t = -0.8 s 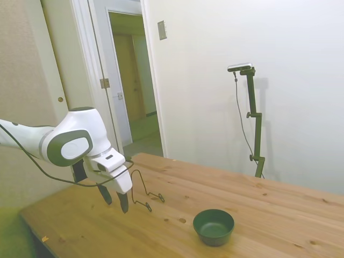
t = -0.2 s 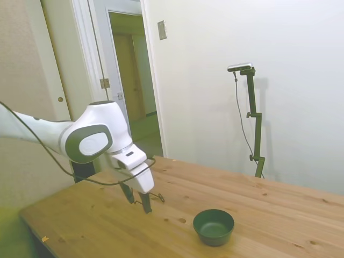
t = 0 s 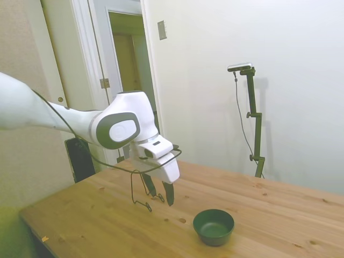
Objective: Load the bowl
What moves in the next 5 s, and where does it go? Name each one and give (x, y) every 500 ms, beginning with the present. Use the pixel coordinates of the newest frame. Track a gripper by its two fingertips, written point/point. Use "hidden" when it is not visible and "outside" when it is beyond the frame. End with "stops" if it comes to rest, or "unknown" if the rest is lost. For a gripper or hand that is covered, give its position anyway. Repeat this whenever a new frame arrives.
dark green bowl: (213, 227) (213, 227) (213, 227) (213, 227) (213, 227) (213, 227) (213, 227) (213, 227) (213, 228) (199, 208) (172, 189)
robot gripper: (154, 196)/(170, 206) (179, 200)/(198, 206) (186, 203)/(205, 210) (189, 208)/(208, 214) (188, 214)/(208, 220) (188, 219)/(207, 226) (192, 220)/(205, 225) (196, 221)/(201, 223) (197, 222)/(200, 224) (184, 203)/(187, 204) (158, 182)/(160, 183)

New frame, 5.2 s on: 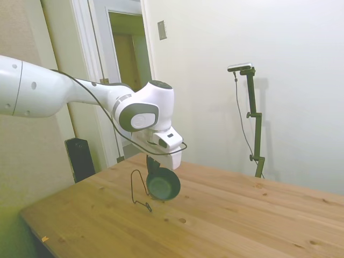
dark green bowl: (163, 184) (157, 185) (150, 184) (145, 182) (146, 182) (143, 181) (144, 184) (145, 188) (146, 190) stops
robot gripper: (150, 176)/(152, 177) (145, 176)/(147, 177) (140, 174)/(142, 175) (135, 170)/(138, 172) (137, 170)/(139, 172) (133, 171)/(135, 173) (134, 174)/(136, 176) (135, 177)/(138, 179) (136, 179)/(138, 181) stops

